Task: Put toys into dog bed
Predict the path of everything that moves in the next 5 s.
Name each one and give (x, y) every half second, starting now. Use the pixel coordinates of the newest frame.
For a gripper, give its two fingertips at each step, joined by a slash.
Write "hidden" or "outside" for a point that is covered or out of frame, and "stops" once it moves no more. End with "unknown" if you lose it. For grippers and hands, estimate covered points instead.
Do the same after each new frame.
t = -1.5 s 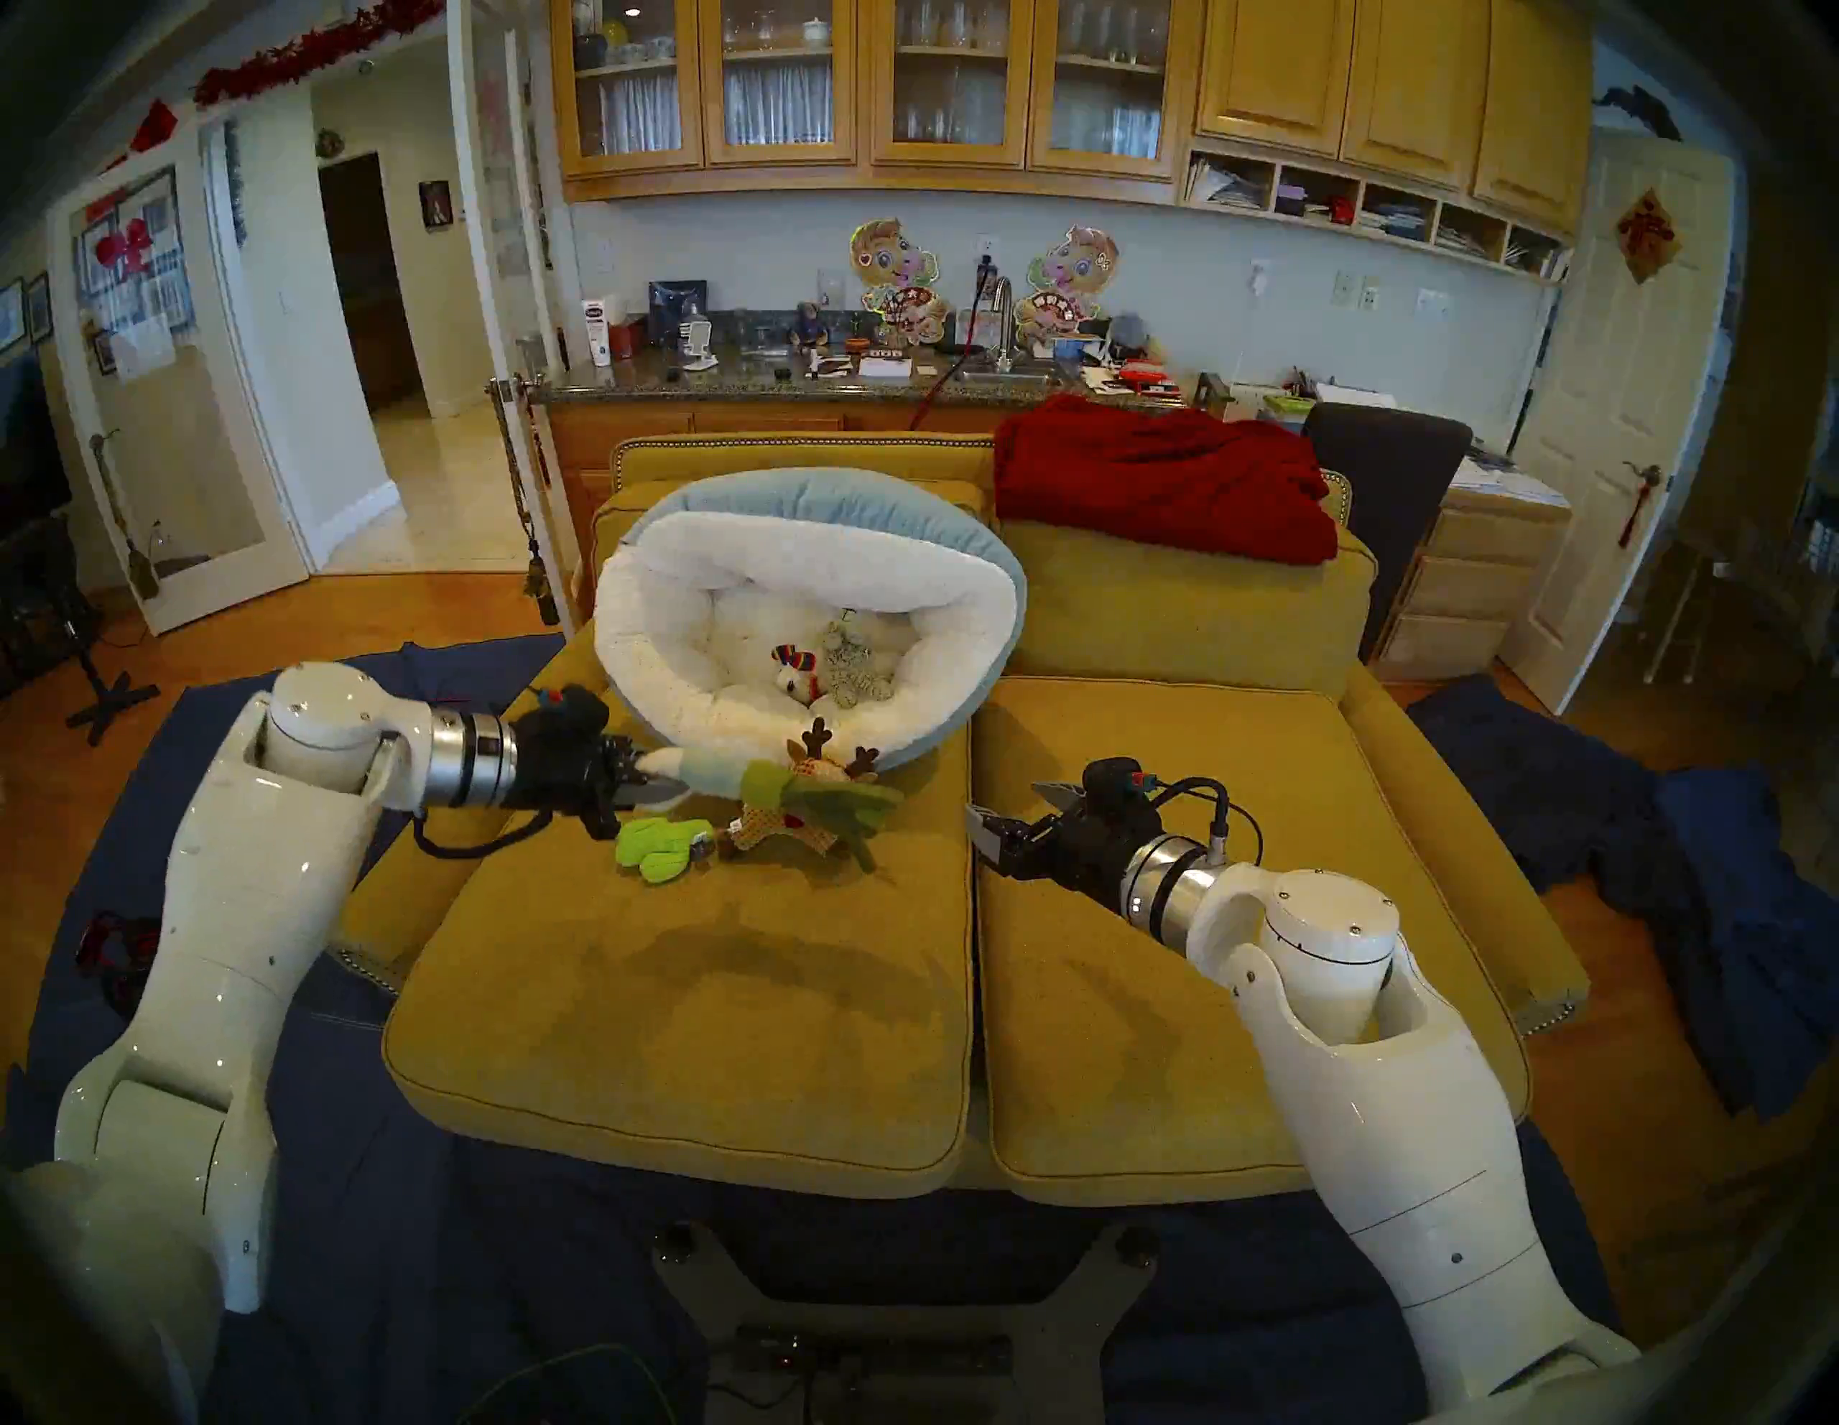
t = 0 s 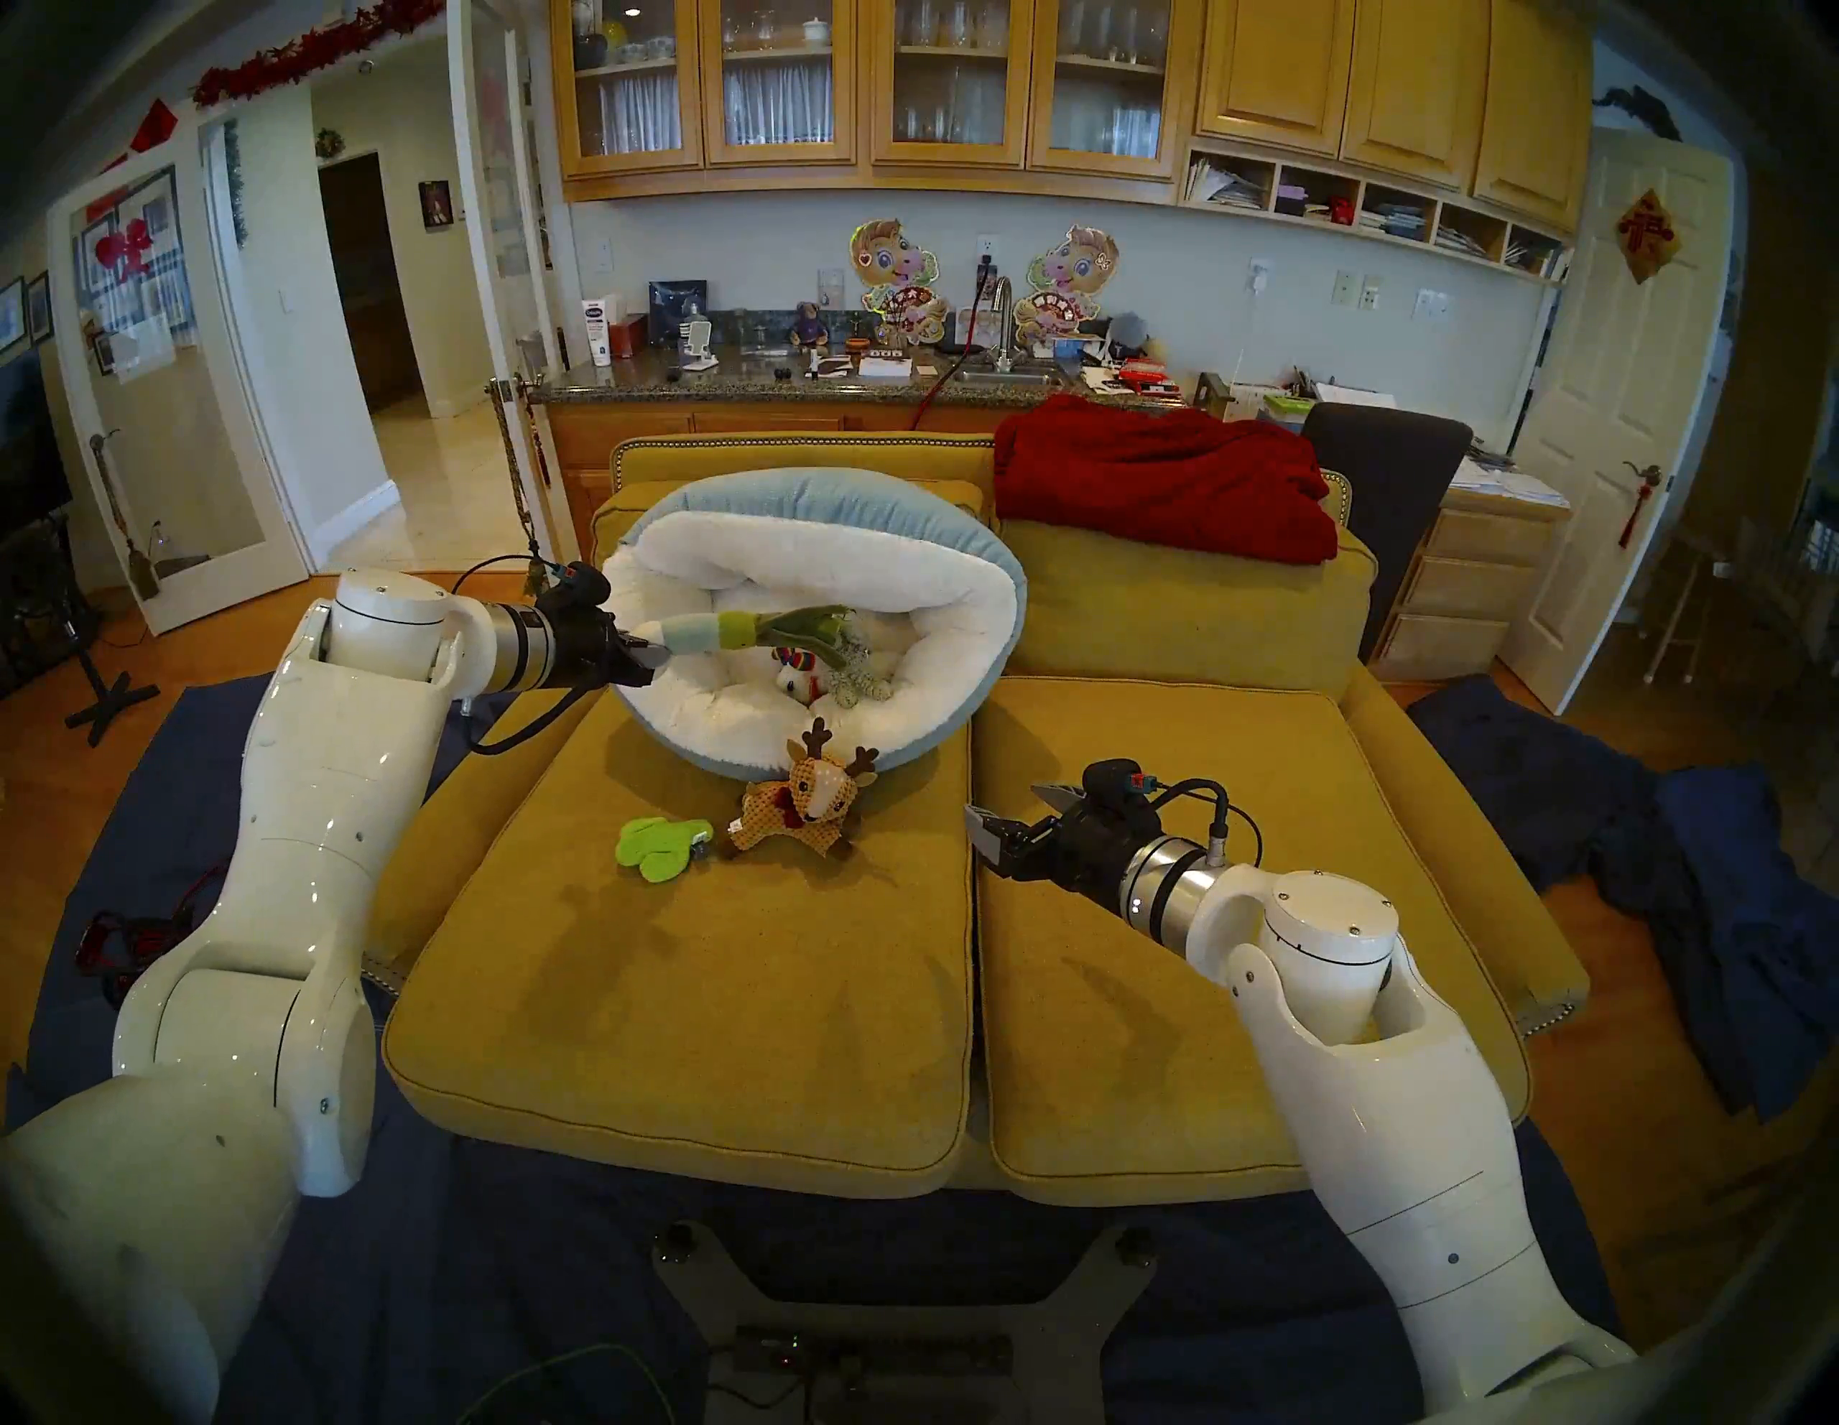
robot's left gripper: (630, 642)/(640, 647) (629, 652)/(639, 656) (634, 630)/(644, 633) (646, 647)/(657, 650) (658, 645)/(668, 647) (676, 643)/(686, 645) (661, 631)/(721, 643) (688, 609)/(745, 623) (705, 613)/(753, 637) (703, 648)/(740, 677) (678, 716)/(703, 752)

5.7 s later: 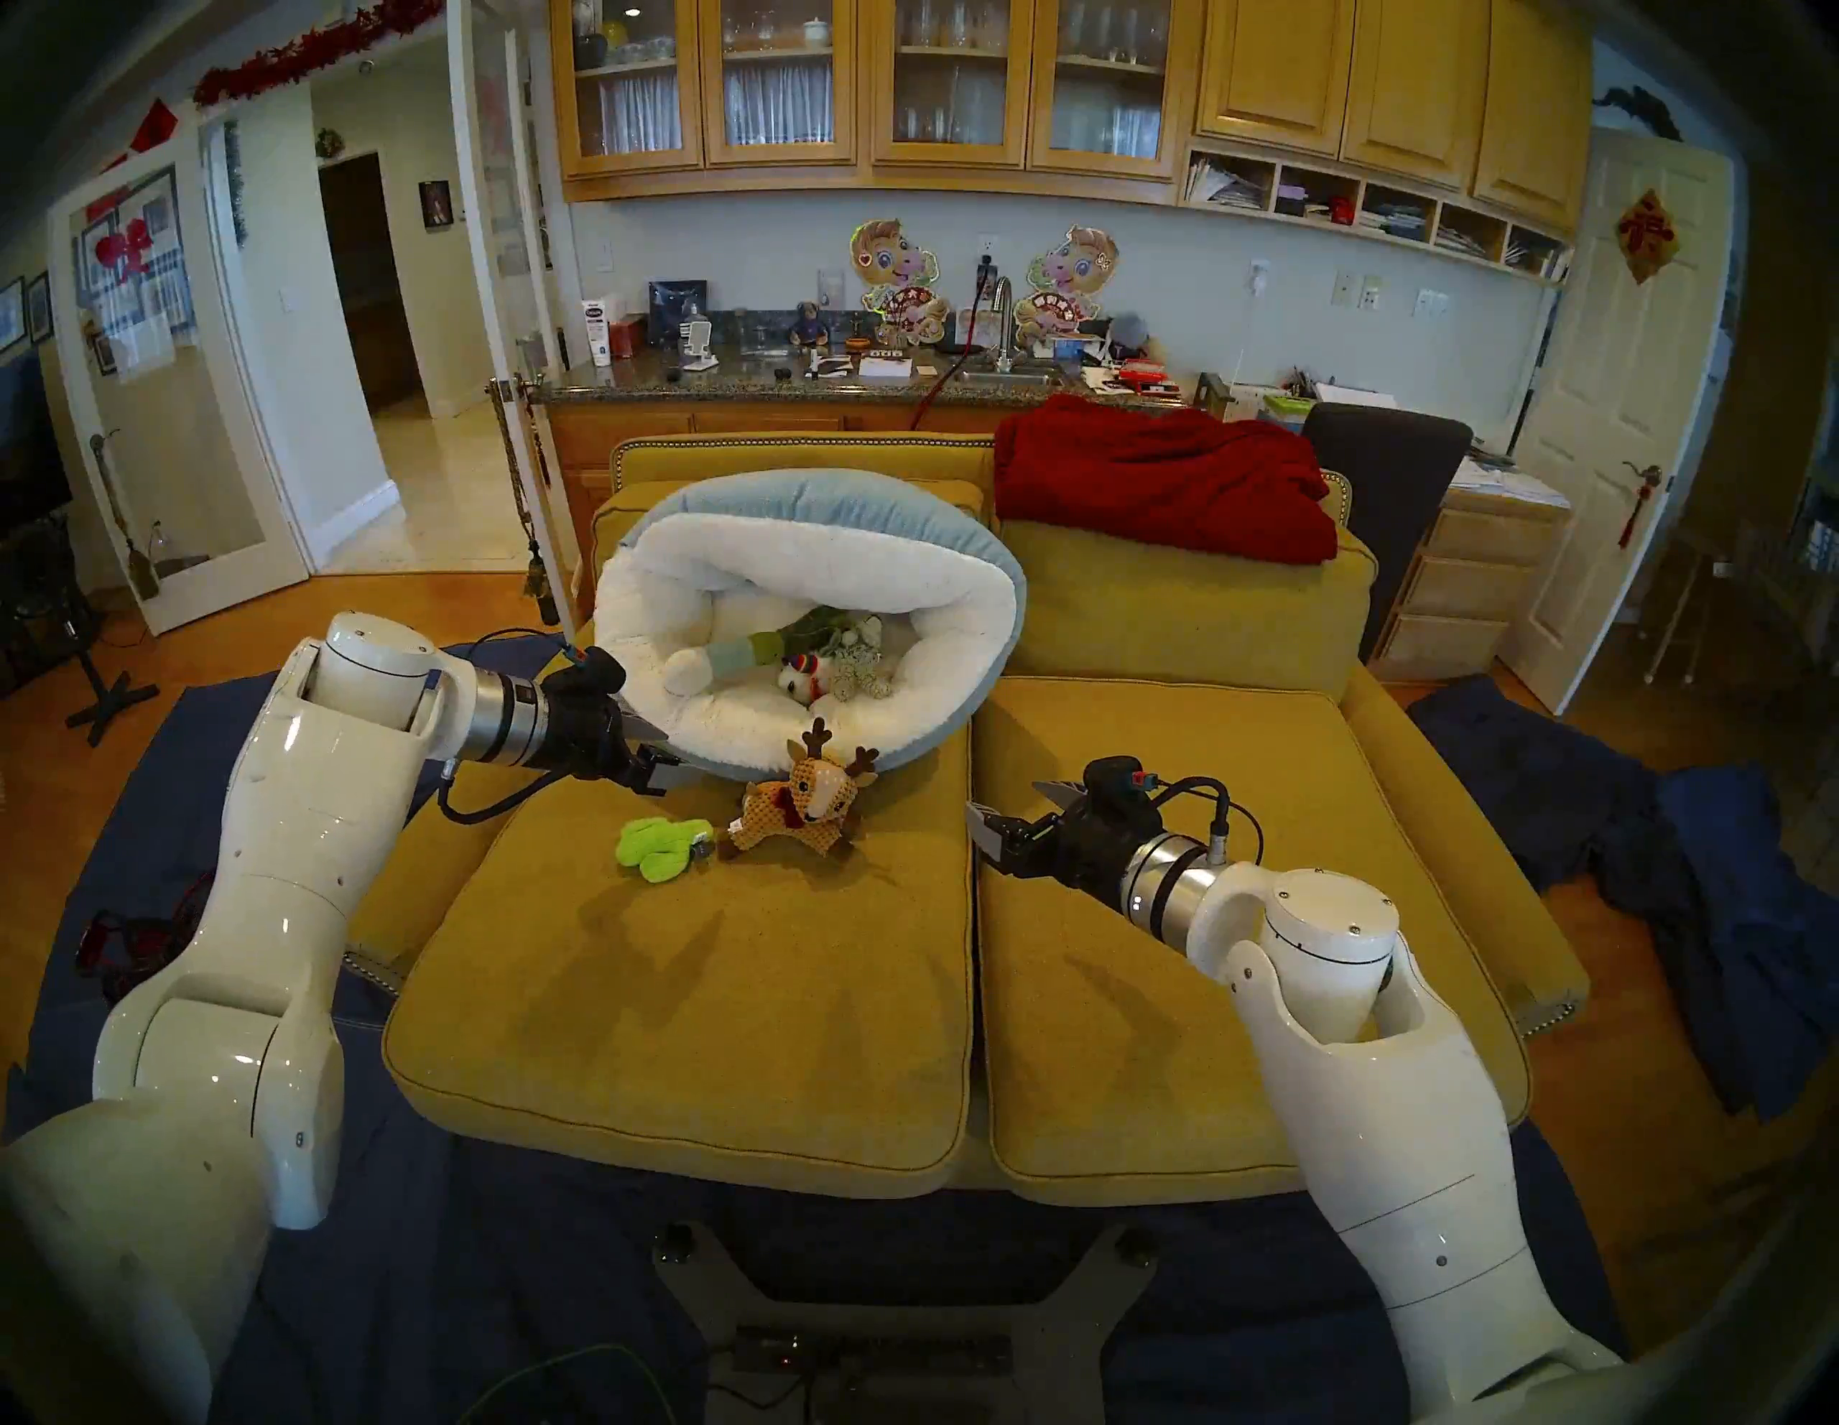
small lime green toy: (661, 848) (661, 848) (661, 848) (662, 848) (671, 842) (691, 813) (709, 752) (738, 681) (735, 660) (717, 646) (698, 632)
robot's left gripper: (634, 727)/(672, 762) (634, 757)/(678, 789) (647, 768)/(686, 802) (626, 804)/(664, 840) (622, 813)/(657, 845) (653, 800)/(655, 803) (676, 725)/(677, 727) (704, 657)/(706, 659) (709, 644)/(711, 645) (685, 606)/(688, 607) (648, 619)/(654, 621)

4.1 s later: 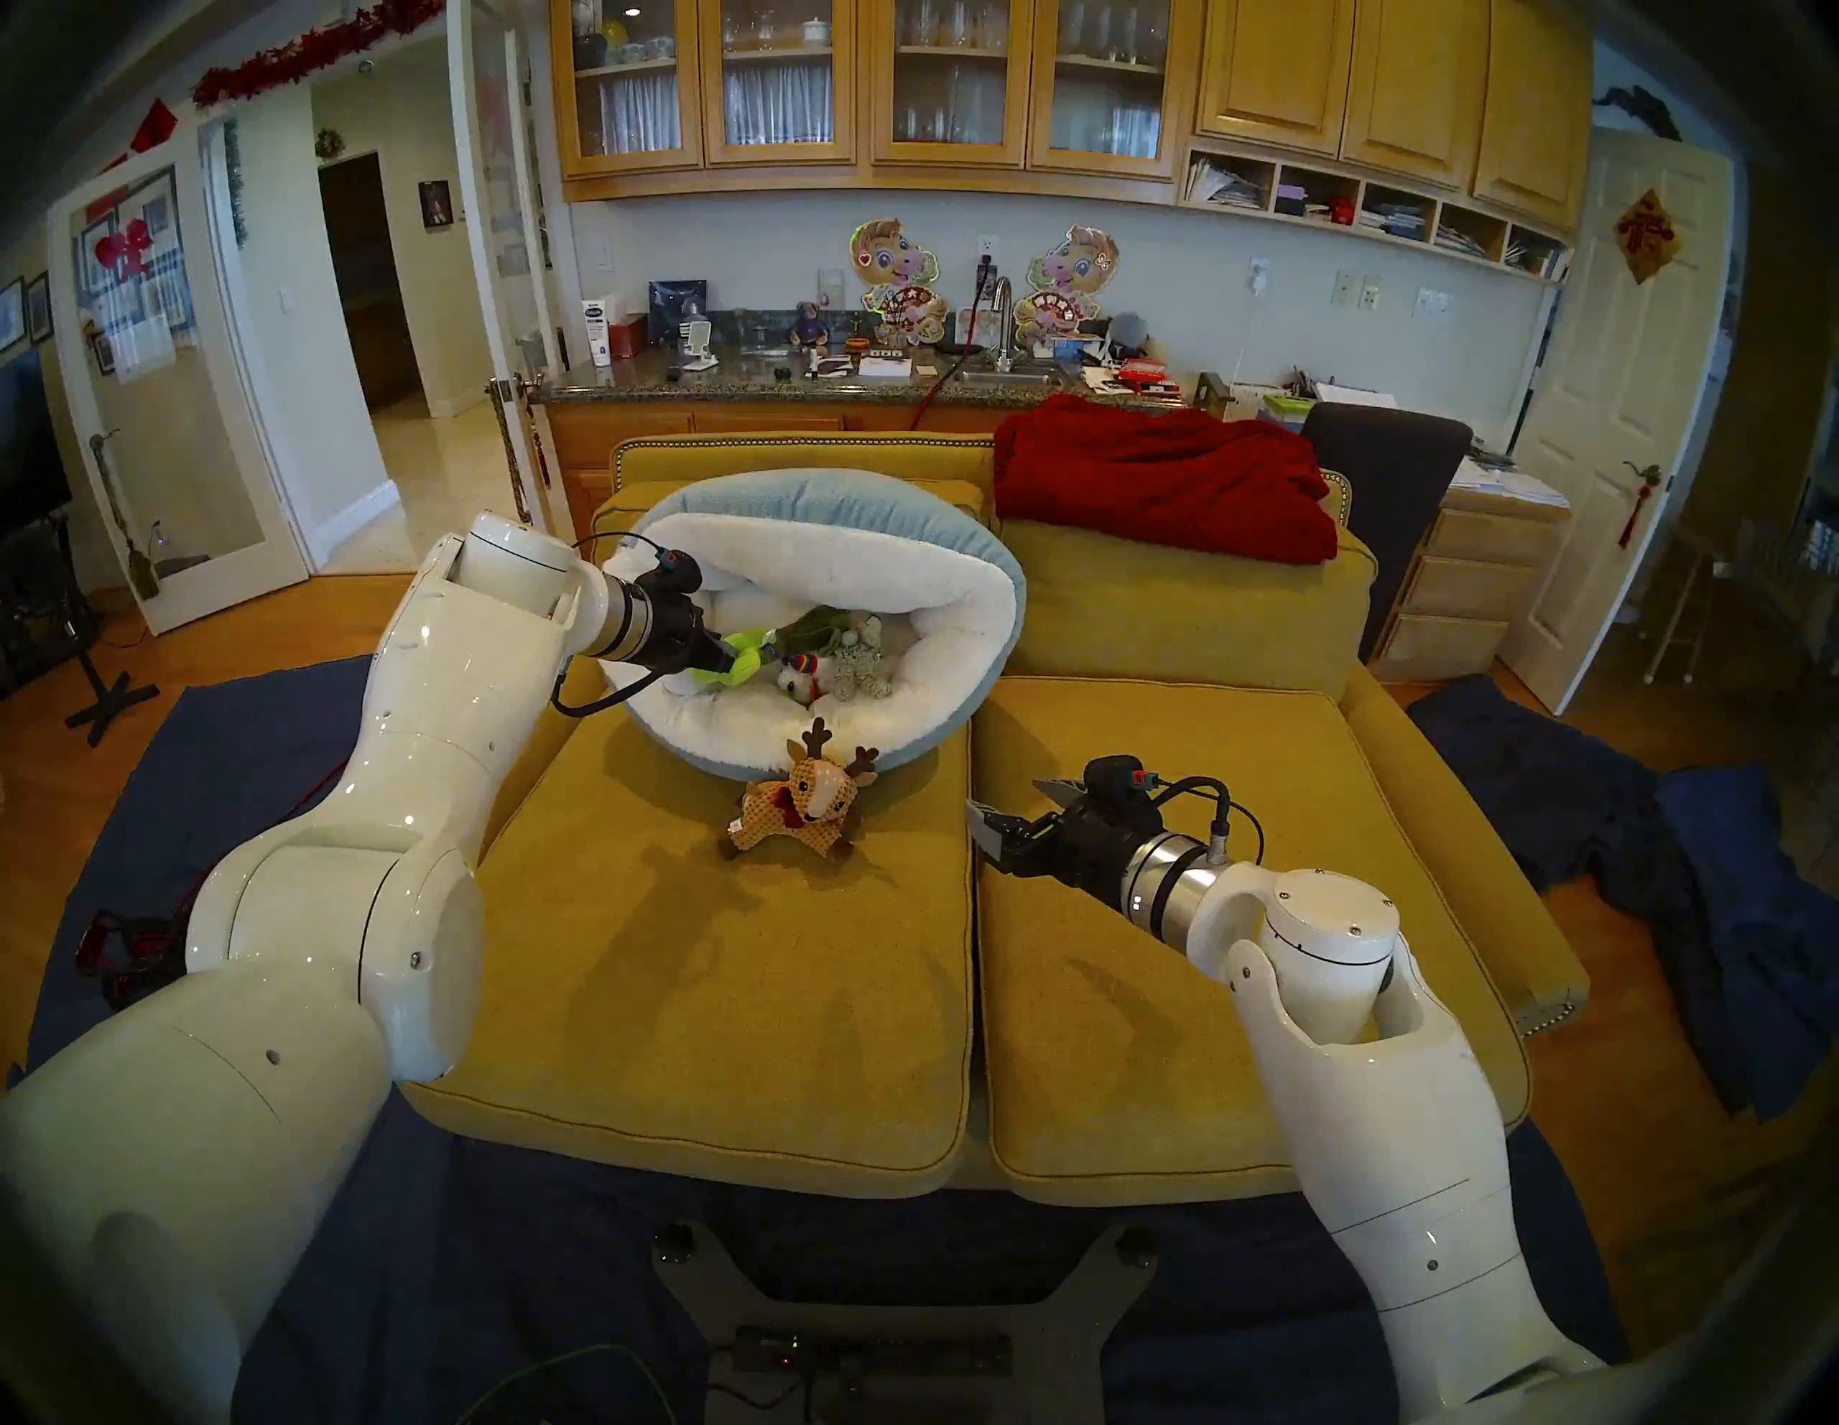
small lime green toy: (733, 658) (713, 644) (694, 629) (681, 616) (698, 626) (710, 641) hidden hidden hidden (716, 646) (716, 646)
robot's left gripper: (707, 640)/(709, 641) (676, 604)/(678, 605) (645, 622)/(651, 624) (654, 605)/(656, 606) (655, 598)/(695, 610) (691, 589)/(743, 611) (718, 627)/(758, 660) (732, 687)/(756, 727) (746, 706)/(761, 752) (798, 723)/(813, 771) (789, 724)/(806, 772)

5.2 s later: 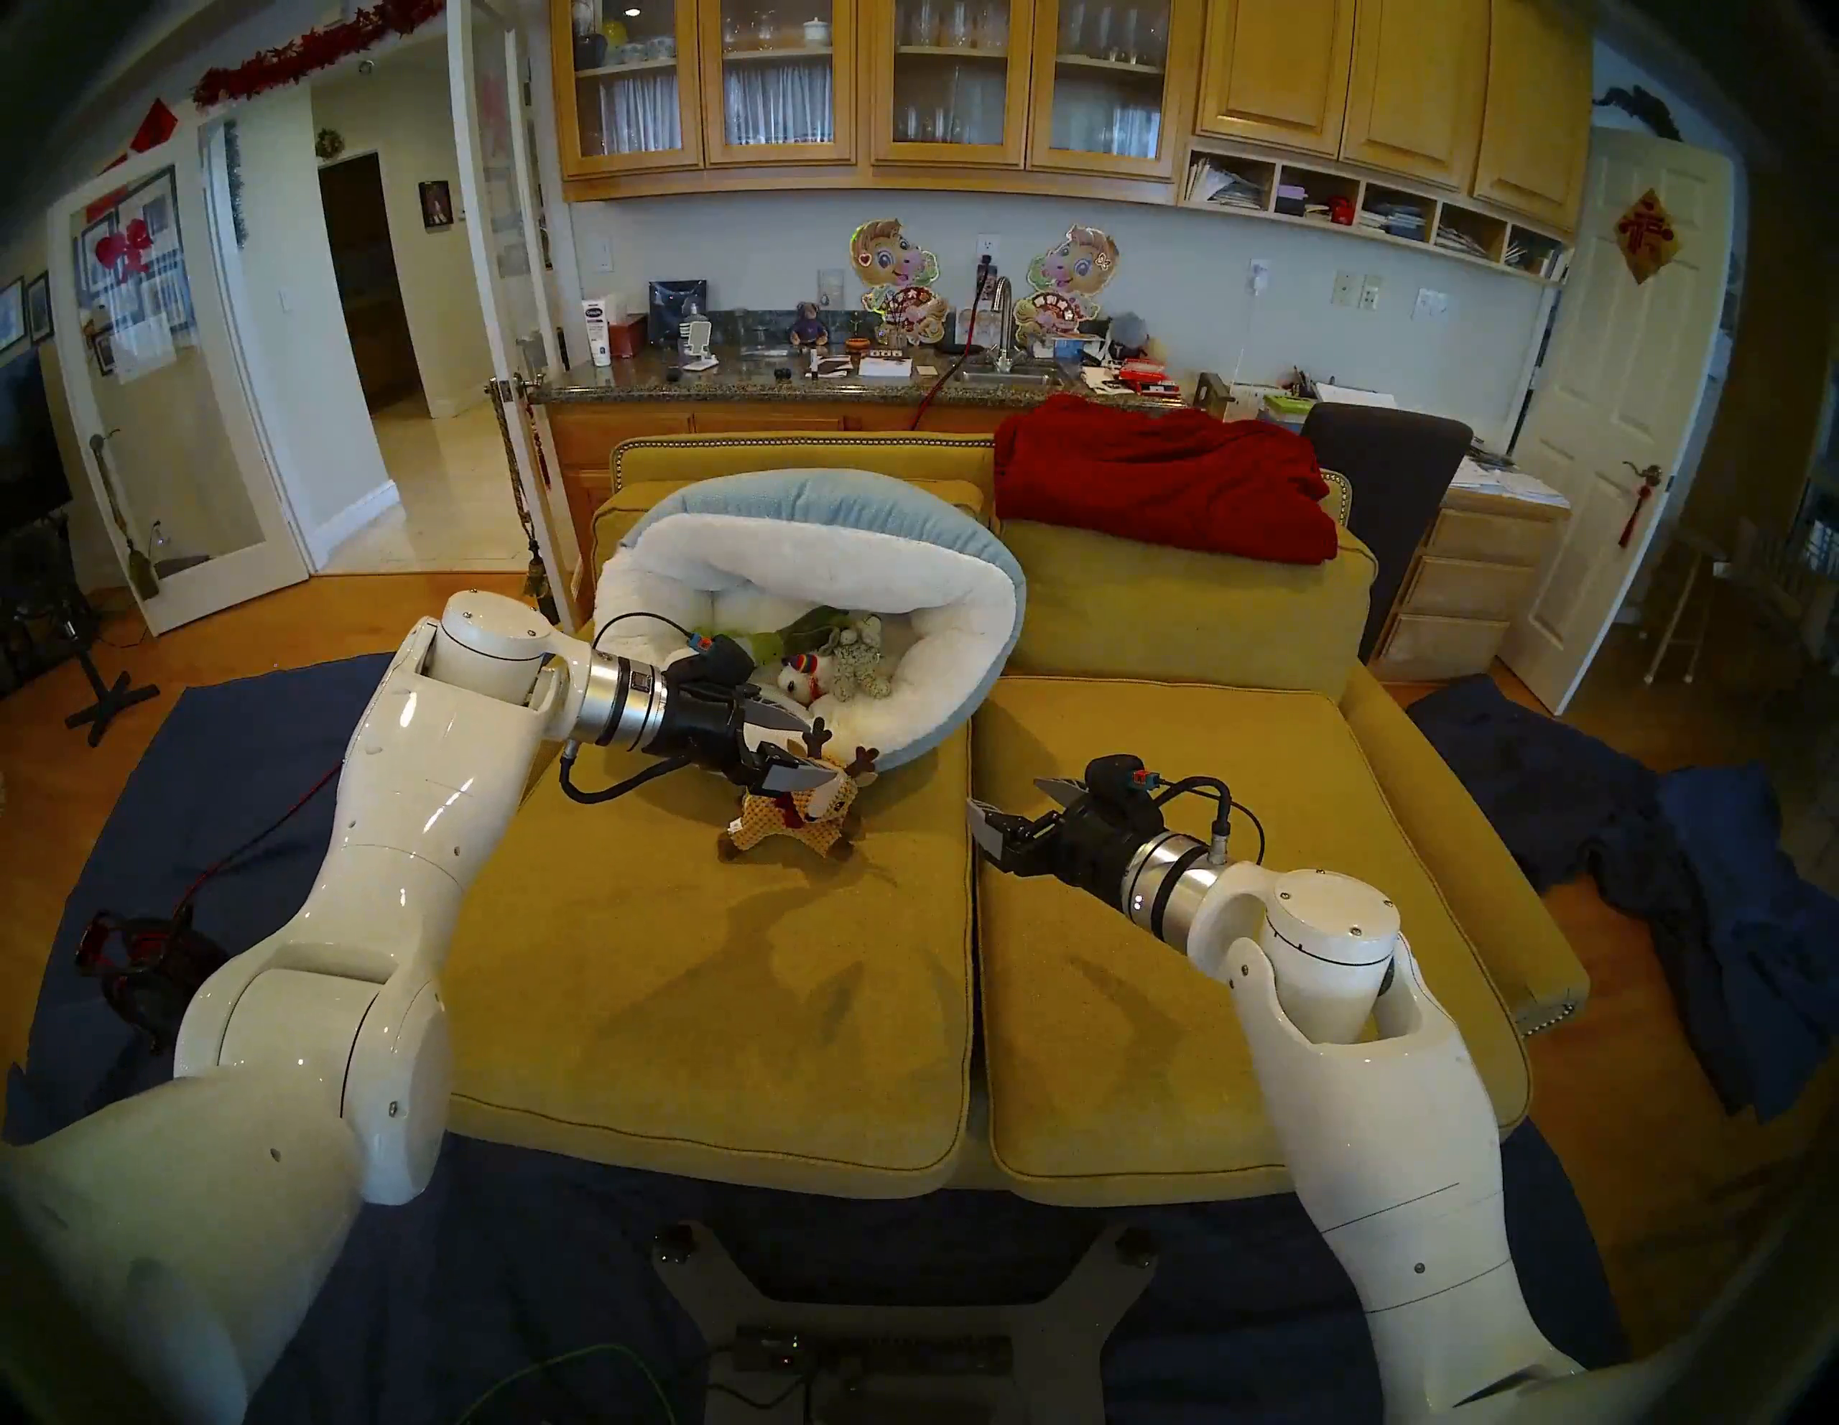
brown reindeer plush: (799, 799) (799, 799) (799, 799) (799, 799) (799, 799) (805, 802) (803, 799) (802, 797) (807, 784) (816, 744) (803, 660)
robot's left gripper: (774, 717)/(798, 762) (748, 715)/(784, 755) (743, 749)/(781, 786) (753, 754)/(789, 789) (756, 765)/(790, 800) (762, 773)/(794, 812) (750, 786)/(776, 830) (745, 786)/(767, 823) (760, 787)/(761, 789) (767, 747)/(768, 748) (752, 656)/(753, 658)

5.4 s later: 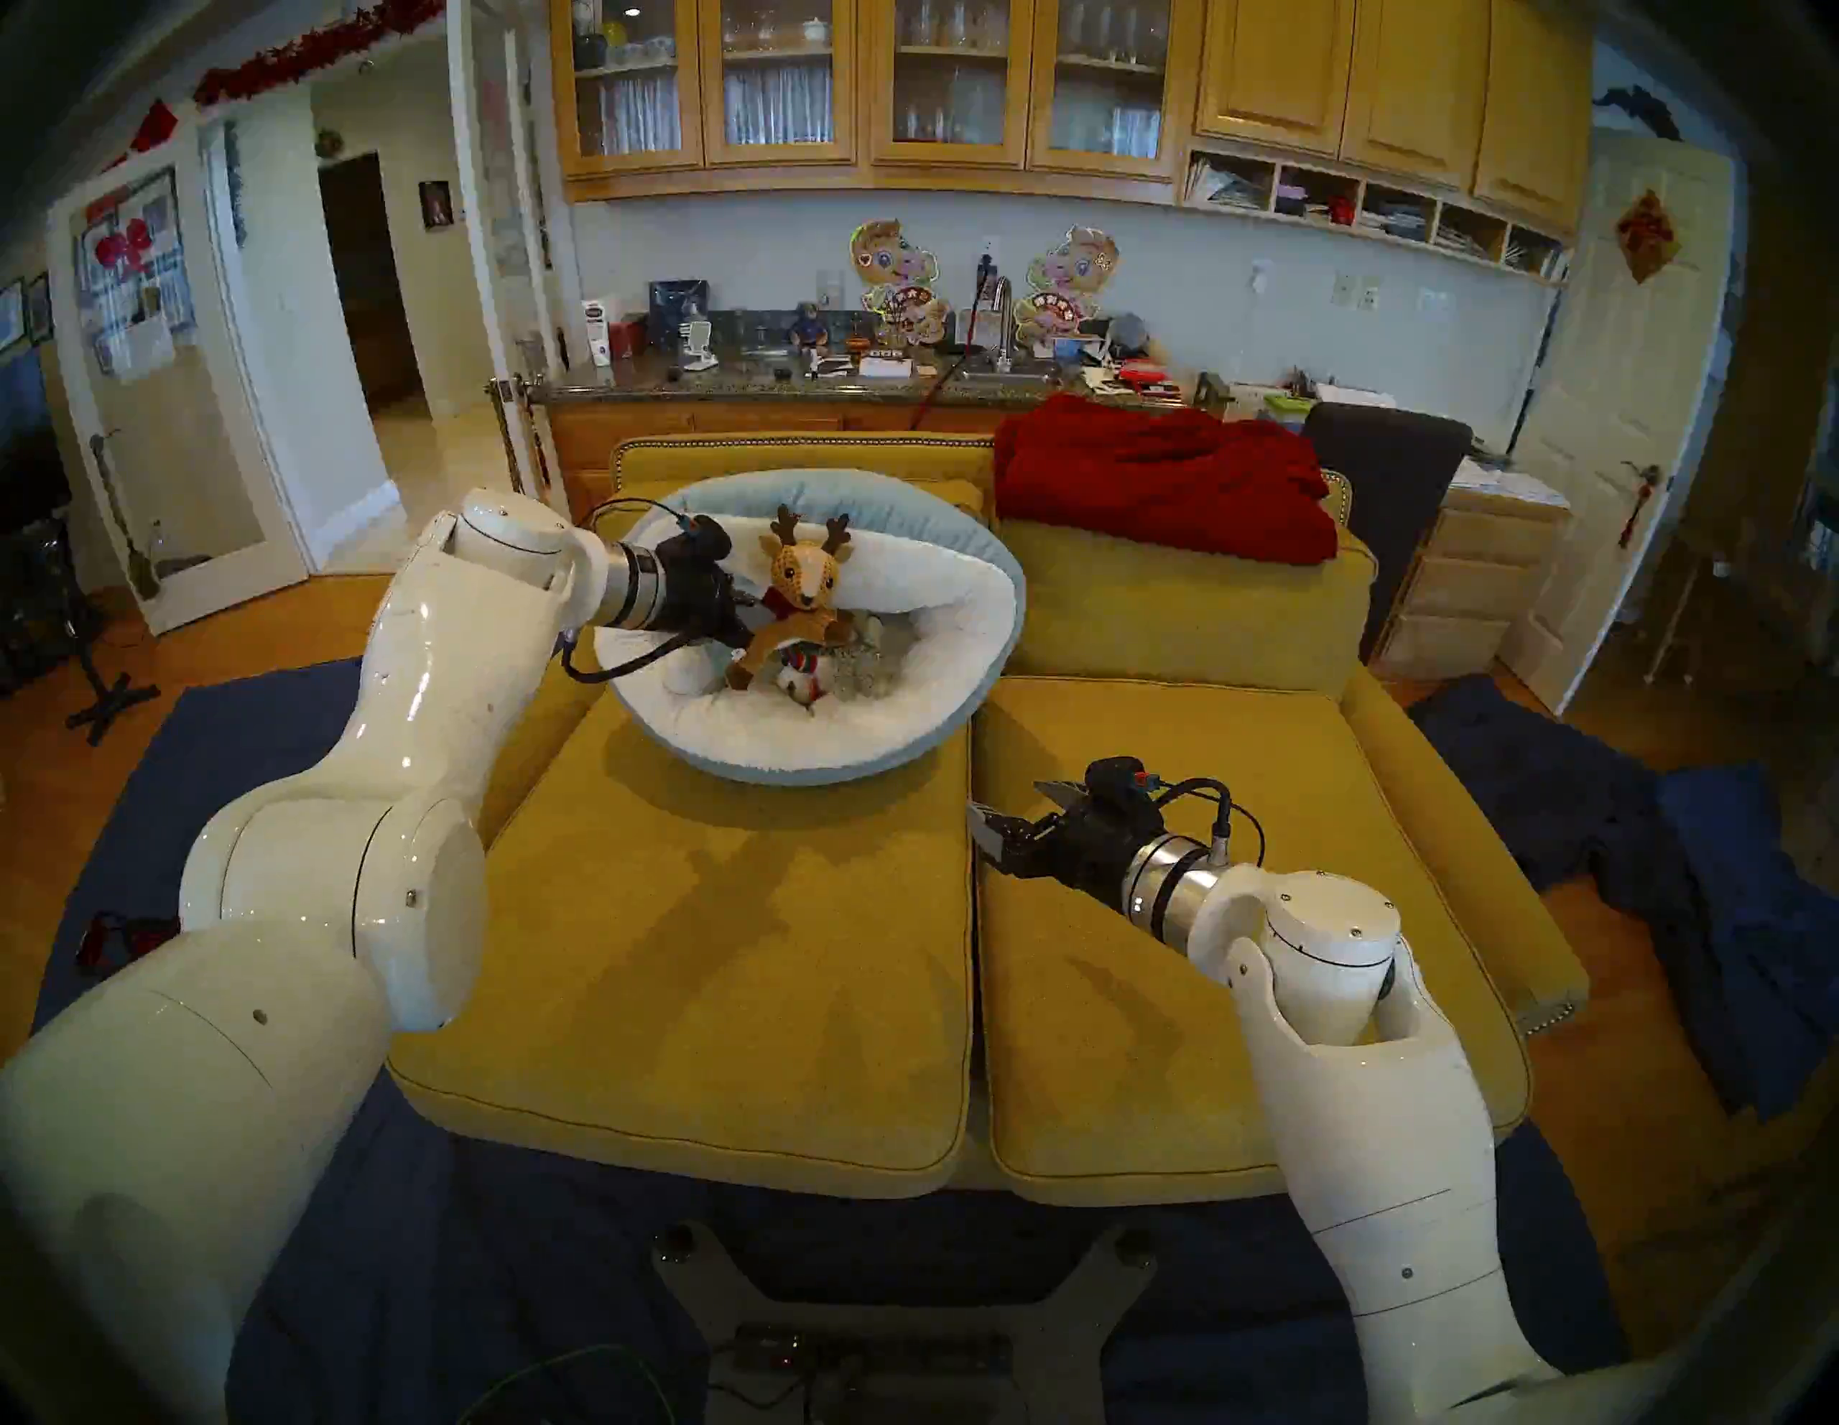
brown reindeer plush: (796, 600) (782, 632) (767, 664) (772, 653) (767, 646) (767, 669) (764, 678) (767, 669) (768, 681) (756, 750) (739, 843)
robot's left gripper: (746, 603)/(748, 605) (723, 637)/(724, 638) (720, 662)/(722, 663) (729, 652)/(731, 653) (717, 629)/(753, 654) (718, 630)/(756, 663) (712, 643)/(751, 677) (714, 632)/(754, 662) (712, 612)/(749, 640) (707, 618)/(740, 647) (712, 648)/(740, 679)

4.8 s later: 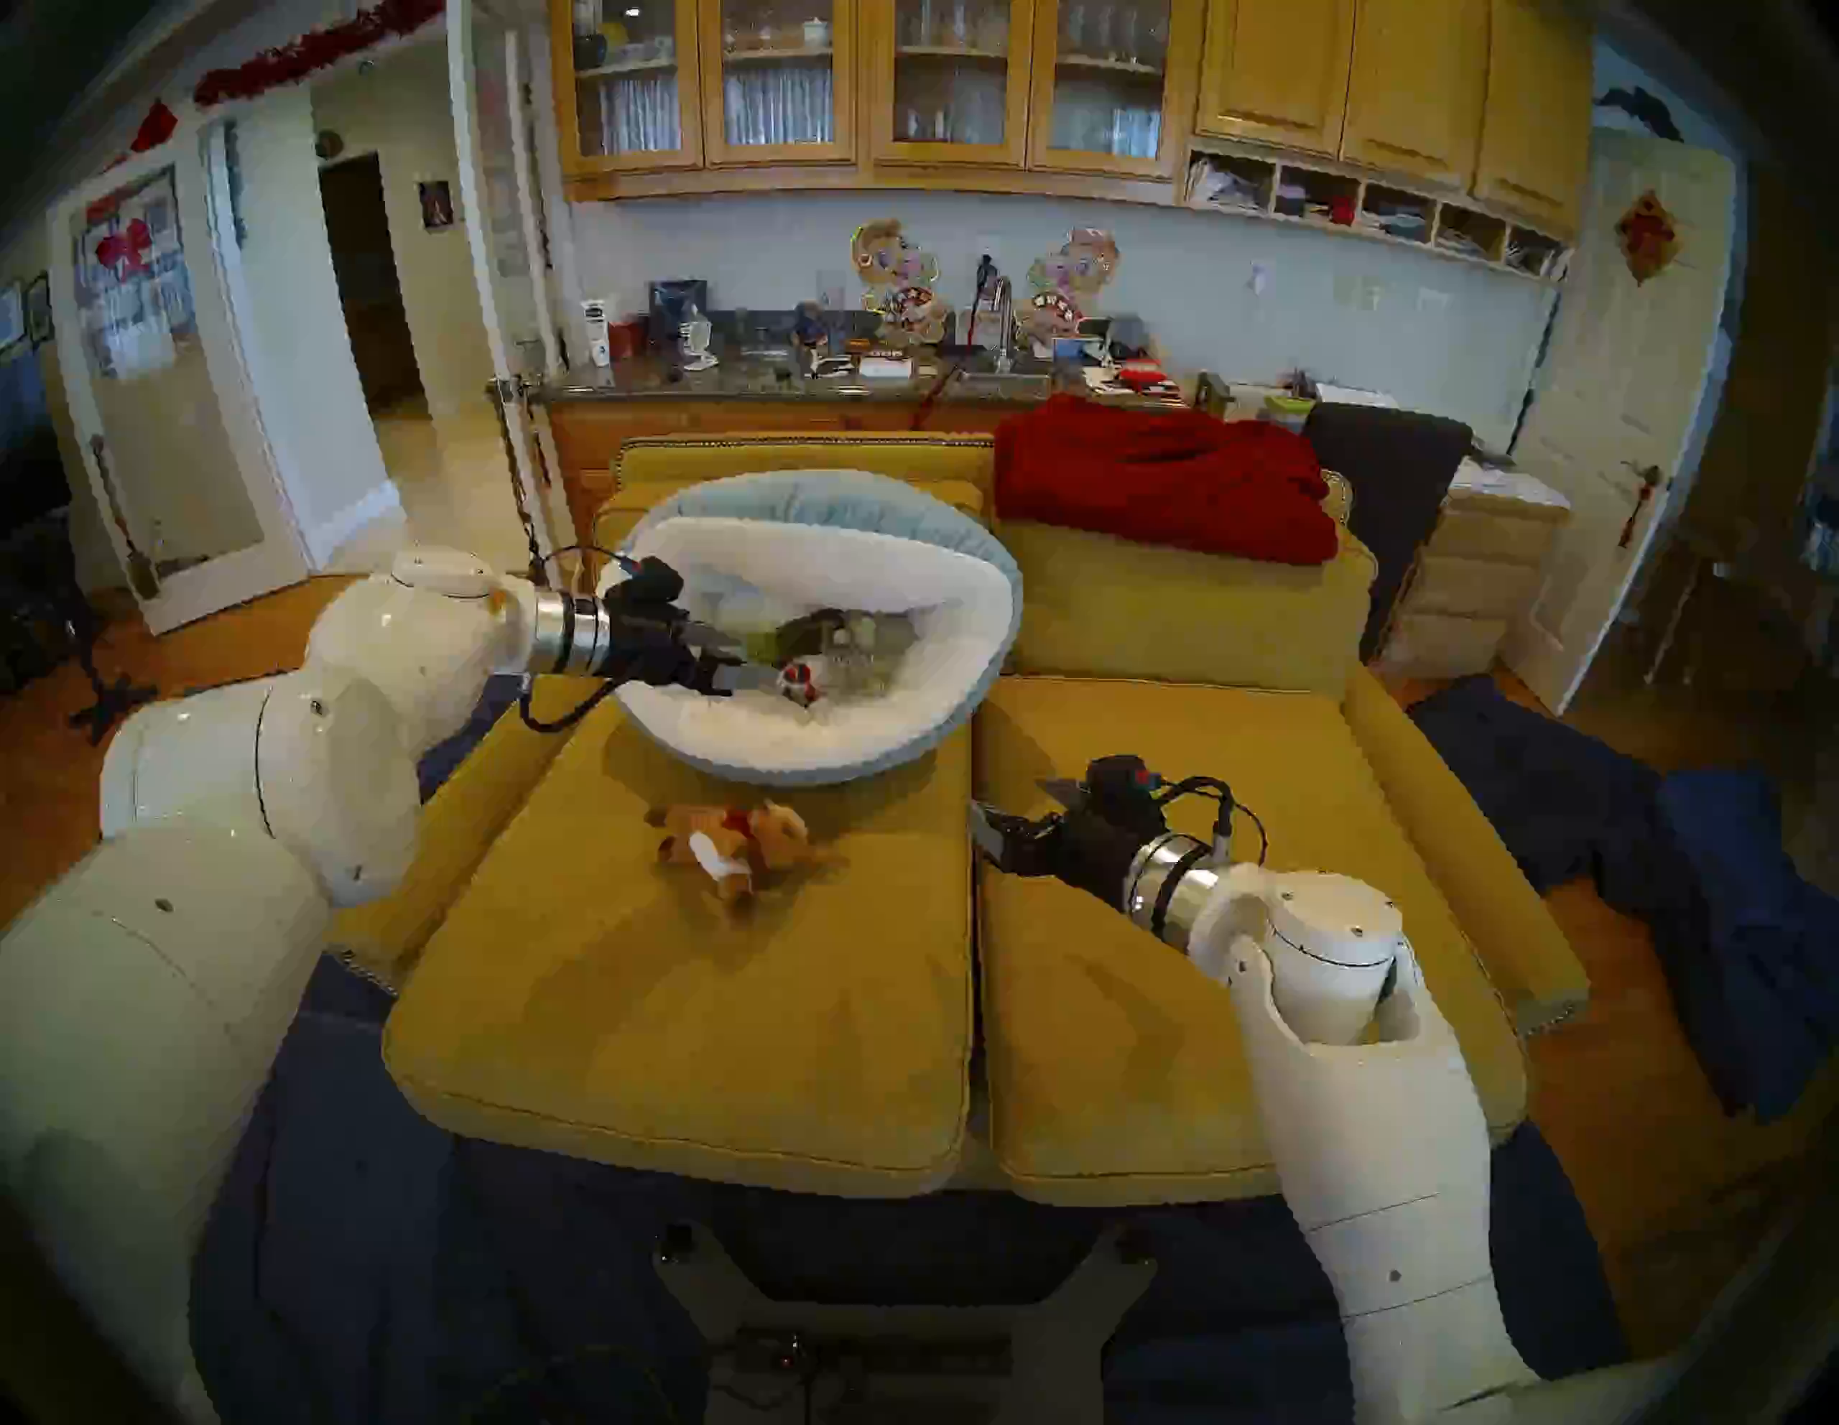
brown reindeer plush: (736, 845) (745, 841) (755, 837) (760, 836) (763, 845) (764, 850) (769, 825) stops
robot's left gripper: (707, 634)/(738, 663) (719, 675)/(738, 710) (698, 734)/(711, 774) (703, 765)/(719, 813) (714, 804)/(728, 852) (713, 840)/(714, 842) (716, 788)/(716, 790) (719, 678)/(720, 680) (710, 718)/(710, 720) (712, 753)/(724, 801) (720, 770)/(732, 821)

